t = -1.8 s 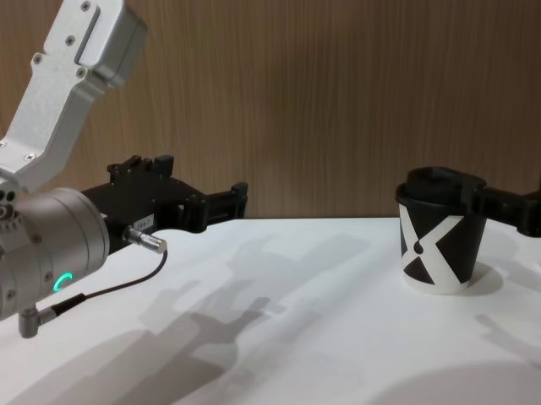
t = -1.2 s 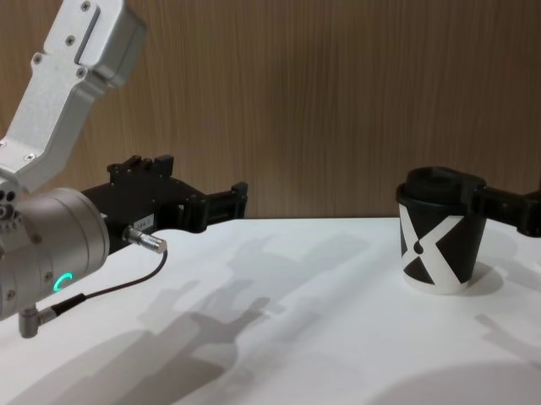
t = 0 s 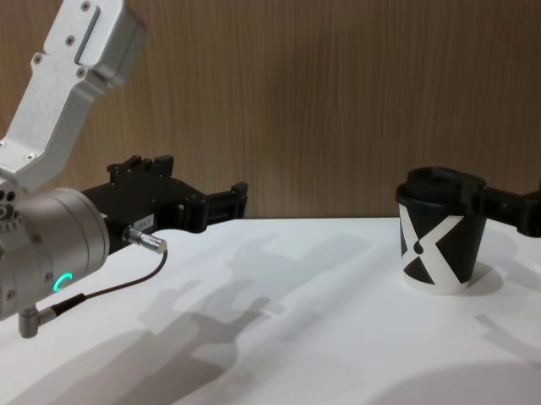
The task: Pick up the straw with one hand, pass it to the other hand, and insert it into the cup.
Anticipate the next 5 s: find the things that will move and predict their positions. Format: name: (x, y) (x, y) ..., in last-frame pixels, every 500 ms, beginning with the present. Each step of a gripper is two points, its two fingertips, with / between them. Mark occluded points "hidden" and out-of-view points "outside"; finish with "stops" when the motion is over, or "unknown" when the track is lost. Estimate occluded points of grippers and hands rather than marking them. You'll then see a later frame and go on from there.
right gripper: (466, 192)/(539, 181) (466, 192)/(539, 181) (496, 206)/(539, 193) (521, 217)/(539, 202) outside outside outside outside outside outside outside

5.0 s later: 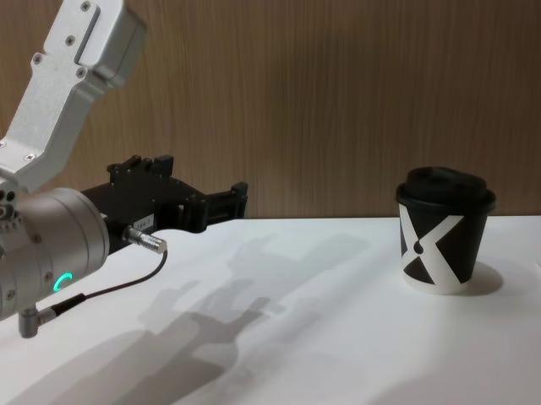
white straw: hidden hidden hidden hidden hidden hidden (524, 283) (530, 229) (536, 166) (532, 105) (520, 80)

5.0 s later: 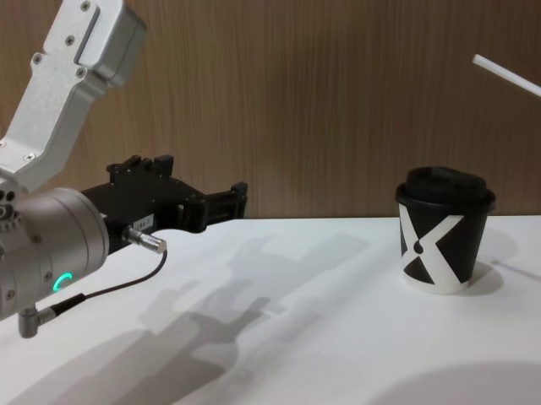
white straw: (520, 80) (499, 70) (476, 60) (462, 54) (457, 52) stops
left gripper: (167, 164)/(242, 192) (167, 164)/(242, 192) (167, 164)/(242, 192) (167, 164)/(242, 192) (174, 166)/(248, 194) (186, 169)/(258, 195) (198, 172)/(269, 197) (229, 161)/(293, 169) (262, 135)/(318, 118) (297, 115)/(349, 78) (331, 106)/(381, 57)
right gripper: outside outside (530, 89)/(535, 80) (524, 87)/(530, 77) (520, 85)/(526, 74) stops

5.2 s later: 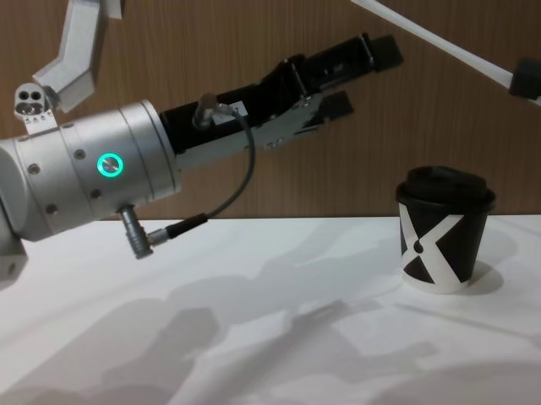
white straw: (455, 51) (455, 51) (455, 51) (455, 51) (455, 51) (456, 51) (457, 53) (460, 59) (467, 56) (470, 64) (464, 73)
left gripper: (344, 104)/(393, 51) (362, 86)/(410, 30) (380, 69)/(427, 8) (395, 51)/(432, 0) (406, 35)/(429, 3) (414, 20)/(420, 10) (415, 17)/(418, 11) (418, 18)/(421, 12) (420, 6)/(424, 4) (421, 0)/(425, 0) outside
right gripper: (516, 84)/(523, 73) (516, 84)/(523, 73) (516, 84)/(523, 73) (516, 84)/(523, 73) (516, 84)/(523, 73) (516, 84)/(523, 73) (507, 88)/(521, 64) (496, 104)/(527, 50) (493, 112)/(531, 44) stops

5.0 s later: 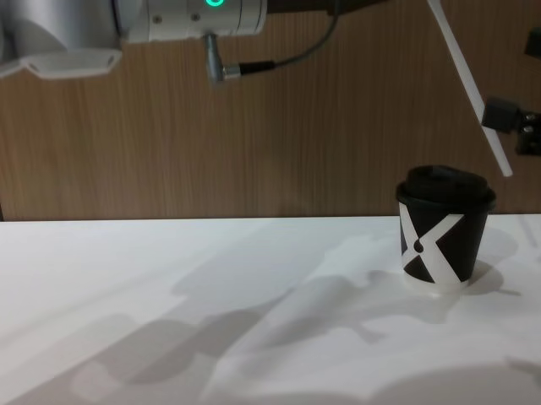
white straw: (464, 73) (456, 73) (451, 78) (445, 88) (441, 104) (451, 114) (459, 133) (467, 152) stops
left gripper: outside outside outside (429, 0)/(435, 0) (429, 11)/(434, 8) (439, 30)/(444, 29) (434, 38)/(461, 32) (429, 46)/(478, 36) (422, 53)/(482, 45) (394, 64)/(457, 57) (384, 61)/(447, 50)
right gripper: (493, 114)/(532, 42) (493, 114)/(532, 42) (493, 114)/(532, 42) (493, 114)/(532, 42) (493, 114)/(532, 42) (493, 114)/(532, 42) (493, 114)/(532, 42) (493, 113)/(532, 41) (498, 69)/(538, 8) outside outside

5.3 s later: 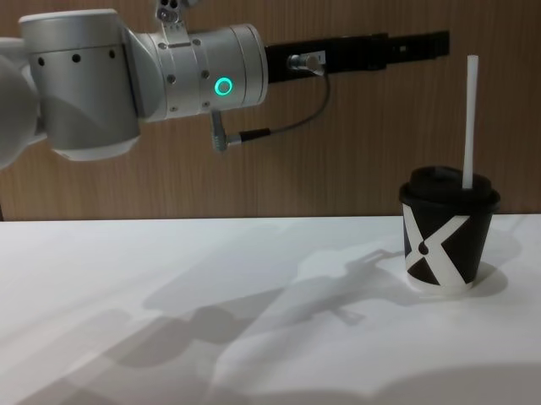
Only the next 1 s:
left gripper: (381, 58)/(444, 43) (384, 67)/(448, 53) (385, 73)/(451, 62)

